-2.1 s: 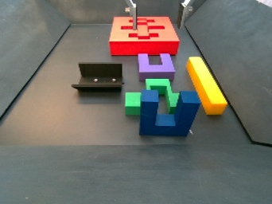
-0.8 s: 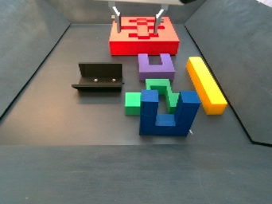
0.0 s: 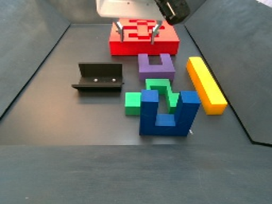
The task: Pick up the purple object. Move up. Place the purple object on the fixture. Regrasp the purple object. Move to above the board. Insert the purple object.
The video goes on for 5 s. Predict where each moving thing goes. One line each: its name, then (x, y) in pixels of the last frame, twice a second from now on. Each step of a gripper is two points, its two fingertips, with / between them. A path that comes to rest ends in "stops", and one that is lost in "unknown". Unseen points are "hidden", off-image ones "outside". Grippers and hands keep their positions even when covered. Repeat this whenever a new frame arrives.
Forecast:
purple U-shaped block: (156, 67) (156, 67) (156, 67) (156, 67) (156, 67) (156, 67) (154, 66) (155, 66) (155, 65) (156, 55) (153, 45)
gripper: (122, 40)/(150, 43) (126, 50)/(153, 51) (128, 51)/(154, 52) (125, 58)/(151, 59) (126, 58)/(151, 58) (132, 60)/(148, 60) (134, 59)/(145, 59) (135, 58)/(146, 58) (136, 58)/(147, 58) (136, 44)/(147, 45) (133, 39)/(146, 39)

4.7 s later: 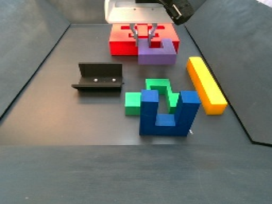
purple U-shaped block: (157, 52) (150, 41) (142, 28) (130, 14) (118, 8) (107, 9) (95, 11) (89, 18) (90, 34) (91, 46) (94, 53)
gripper: (135, 44)/(147, 44) (131, 33)/(144, 33) (121, 16)/(134, 17) outside/(123, 1) outside outside outside outside (63, 19)/(80, 20) (68, 32)/(83, 33) (72, 41)/(86, 42)

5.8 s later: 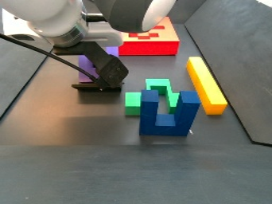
gripper: (76, 50)/(90, 50) (68, 50)/(99, 50) (56, 32)/(91, 32) (54, 28)/(88, 27) (54, 25)/(88, 24) (57, 23)/(90, 23) (61, 20)/(93, 23) (60, 22)/(93, 25) (60, 22)/(93, 25) (64, 34)/(96, 37) (65, 40)/(97, 44)

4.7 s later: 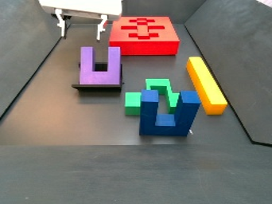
purple U-shaped block: (100, 66) (100, 66) (100, 66) (100, 66) (100, 66) (100, 66) (95, 65) (94, 62) (95, 63) (88, 35) (79, 1)
gripper: (64, 37)/(96, 40) (66, 44)/(98, 47) (67, 49)/(98, 53) (66, 54)/(97, 57) (66, 57)/(97, 59) (66, 57)/(98, 60) (74, 56)/(89, 58) (72, 54)/(87, 55) (75, 54)/(89, 55) (70, 41)/(85, 42) outside

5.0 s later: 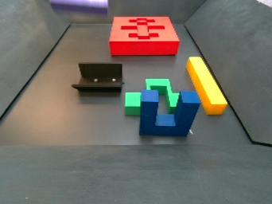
purple U-shaped block: (79, 1) hidden hidden hidden hidden hidden hidden hidden (141, 0) (139, 3) (139, 6)

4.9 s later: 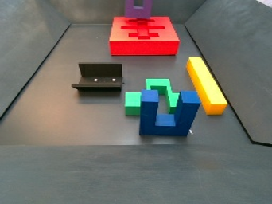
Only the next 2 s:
purple U-shaped block: (138, 5) (140, 9) (142, 10) (143, 11) (143, 12)
gripper: outside outside outside (128, 1)/(138, 2) (128, 7)/(138, 7)

